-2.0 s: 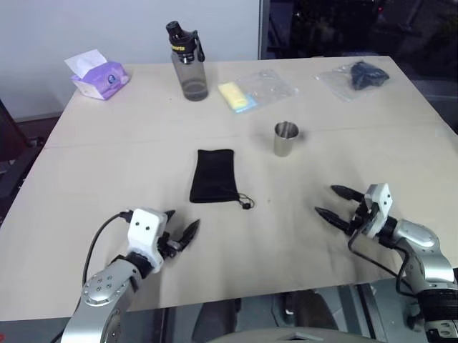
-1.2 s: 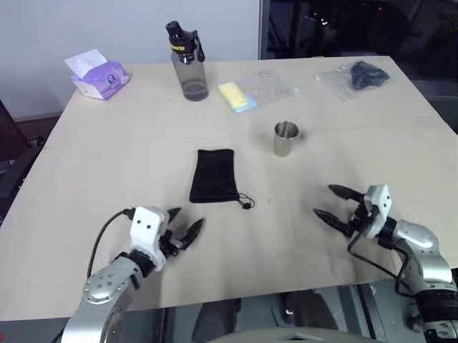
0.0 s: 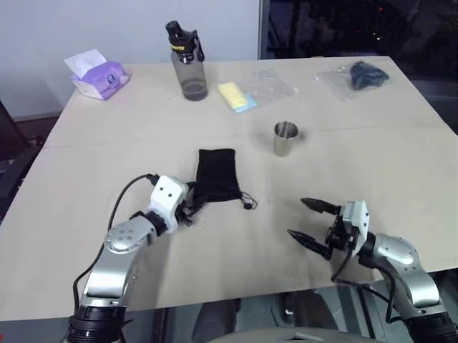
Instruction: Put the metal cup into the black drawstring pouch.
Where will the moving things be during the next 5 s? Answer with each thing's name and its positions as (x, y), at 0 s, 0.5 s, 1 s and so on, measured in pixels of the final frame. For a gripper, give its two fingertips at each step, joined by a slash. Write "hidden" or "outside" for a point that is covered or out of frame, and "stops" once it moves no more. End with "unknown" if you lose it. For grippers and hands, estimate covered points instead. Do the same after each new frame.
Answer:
black drawstring pouch: (218, 176) (226, 182) (227, 171) (228, 167) (226, 157) (224, 154) (222, 151) (220, 150) (218, 152) (213, 147) (217, 143)
metal cup: (286, 139) (286, 139) (286, 139) (279, 142) (259, 150) (254, 155) (249, 160) (252, 155) (252, 152) (240, 161) (245, 148)
left gripper: (198, 184)/(205, 197) (199, 185)/(202, 188) (202, 174)/(205, 177) (205, 168)/(208, 171) (209, 157)/(212, 160) (219, 154)/(222, 157) (229, 152)/(231, 155) (234, 148)/(237, 151) (235, 144)/(238, 147) (234, 141)/(238, 144) (238, 143)/(242, 146)
right gripper: (301, 199)/(287, 230) (302, 133)/(280, 164) (286, 129)/(277, 161) (275, 143)/(270, 158) (256, 162)/(254, 165) (250, 163)/(248, 167) (244, 165)/(242, 168) (244, 157)/(242, 160) (240, 154)/(238, 157) (228, 167)/(226, 170) (238, 148)/(236, 151)

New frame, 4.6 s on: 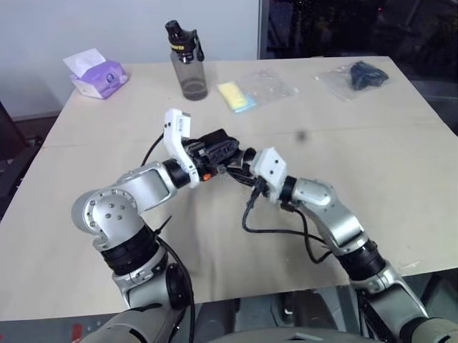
black drawstring pouch: (214, 147) (217, 142) (220, 142) (223, 157) (232, 148) (220, 171) (220, 178) (218, 180) (215, 181) (215, 174) (219, 153)
metal cup: (238, 159) (247, 145) (251, 137) (238, 160) (252, 152) (276, 164) (253, 160) (244, 165) (234, 170) (226, 173) (233, 157)
left gripper: (235, 141)/(239, 144) (239, 144)/(242, 147) (242, 145)/(246, 148) (248, 140)/(252, 142) (245, 150)/(248, 153) (233, 169)/(236, 171) (238, 170)/(240, 172) (237, 165)/(240, 167) (235, 160)/(239, 162) (237, 155)/(241, 157) (242, 159)/(245, 162)
right gripper: (228, 166)/(225, 169) (241, 143)/(238, 146) (248, 132)/(246, 135) (235, 169)/(233, 172) (246, 161)/(243, 164) (271, 167)/(268, 170) (253, 158)/(250, 160) (241, 169)/(238, 172) (229, 180)/(227, 184) (221, 187)/(219, 191) (230, 167)/(227, 170)

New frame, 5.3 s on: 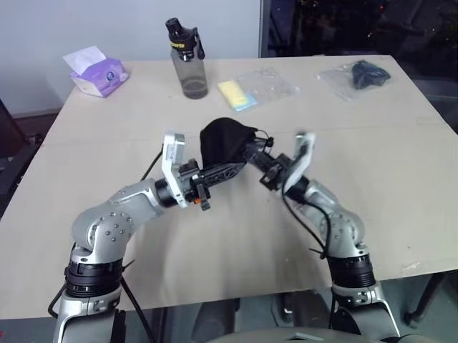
black drawstring pouch: (225, 141) (213, 163) (208, 165) (200, 123) (180, 92) (207, 134) (212, 132) (224, 139) (231, 139) (237, 137) (245, 145)
metal cup: (245, 144) (281, 153) (281, 147) (287, 141) (287, 139) (286, 138) (271, 140) (241, 164) (239, 161) (246, 154) (250, 151)
left gripper: (242, 162)/(245, 164) (228, 165)/(231, 168) (209, 162)/(211, 165) (190, 127)/(193, 129) (176, 92)/(175, 94) (196, 127)/(195, 131) (189, 128)/(191, 131) (206, 135)/(209, 138) (223, 141)/(226, 144) (228, 143)/(231, 146) (237, 150)/(240, 153)
right gripper: (244, 147)/(241, 149) (279, 151)/(276, 153) (280, 147)/(277, 149) (284, 139)/(282, 142) (284, 137)/(281, 139) (283, 136)/(281, 138) (267, 141)/(264, 143) (236, 167)/(233, 170) (231, 162)/(228, 164) (240, 155)/(238, 157) (245, 154)/(242, 156)

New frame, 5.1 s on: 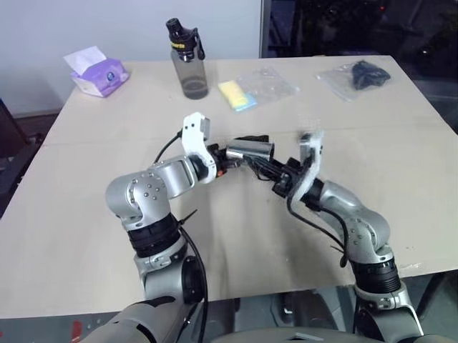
black drawstring pouch: (247, 147) (233, 149) (235, 150) (238, 152) (237, 152) (236, 155) (240, 155) (248, 159) (246, 159) (245, 158) (271, 149)
metal cup: (250, 151) (258, 157) (255, 152) (253, 154) (253, 154) (250, 155) (248, 156) (250, 159) (248, 159) (247, 158) (271, 149)
left gripper: (239, 152)/(242, 154) (237, 152)/(240, 154) (243, 152)/(245, 154) (245, 149)/(248, 152) (246, 150)/(249, 153) (248, 152)/(250, 154) (249, 151)/(252, 154) (245, 147)/(248, 150) (240, 146)/(243, 149) (238, 146)/(241, 149) (234, 144)/(243, 146)
right gripper: (245, 154)/(243, 156) (253, 158)/(250, 160) (248, 156)/(245, 159) (249, 161)/(247, 164) (248, 162)/(246, 165) (243, 164)/(242, 167) (244, 155)/(237, 169) (263, 152)/(252, 180) (273, 159)/(257, 177) (270, 159)/(268, 161) (281, 110)/(278, 114)

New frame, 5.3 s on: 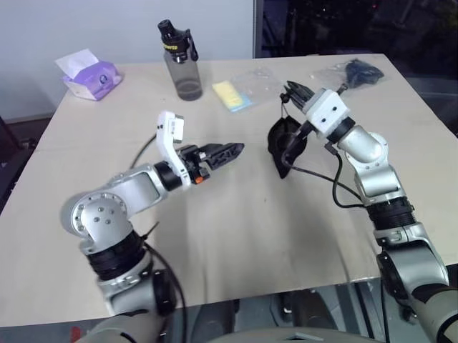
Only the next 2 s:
black drawstring pouch: (286, 144) (264, 154) (257, 156) (253, 152) (293, 139)
metal cup: (286, 144) (266, 151) (259, 153) hidden hidden
left gripper: (232, 144)/(244, 145) (235, 110)/(259, 129) (258, 108)/(261, 111) (260, 131)/(264, 134) (243, 138)/(258, 152)
right gripper: (287, 81)/(284, 86) (261, 88)/(259, 94) (253, 93)/(250, 98) (273, 11)/(268, 16) (285, 0)/(280, 0)

